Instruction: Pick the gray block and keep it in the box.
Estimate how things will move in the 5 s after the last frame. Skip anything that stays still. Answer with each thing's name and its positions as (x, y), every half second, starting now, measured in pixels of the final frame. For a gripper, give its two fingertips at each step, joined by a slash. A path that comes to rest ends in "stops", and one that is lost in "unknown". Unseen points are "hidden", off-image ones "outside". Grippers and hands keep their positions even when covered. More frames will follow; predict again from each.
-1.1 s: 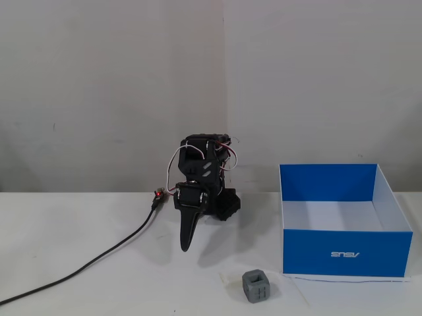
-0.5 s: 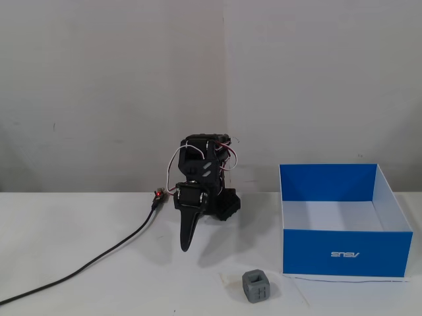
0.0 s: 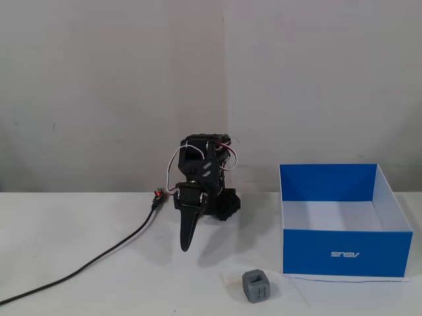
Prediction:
gripper: (189, 252)/(189, 252) (189, 252)/(189, 252) (189, 252)/(189, 252) (197, 251)/(197, 251) (213, 236)/(213, 236) (223, 230)/(223, 230) (240, 235)/(240, 235) (254, 246)/(256, 249) (256, 264)/(263, 282) (257, 276)/(263, 295) (256, 283)/(260, 294)

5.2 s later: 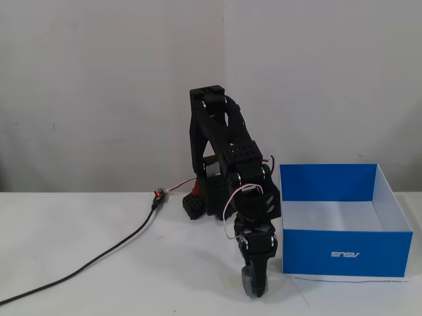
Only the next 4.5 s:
gray block: (255, 280) (269, 247) (298, 224) (330, 205) (350, 215) (353, 219) stops
gripper: (257, 283)/(260, 293) (266, 260)/(271, 269) (302, 206)/(311, 210) (324, 183)/(338, 184) (318, 186)/(341, 187) (262, 210)/(263, 211) (197, 231)/(197, 231) (194, 252)/(194, 252) stops

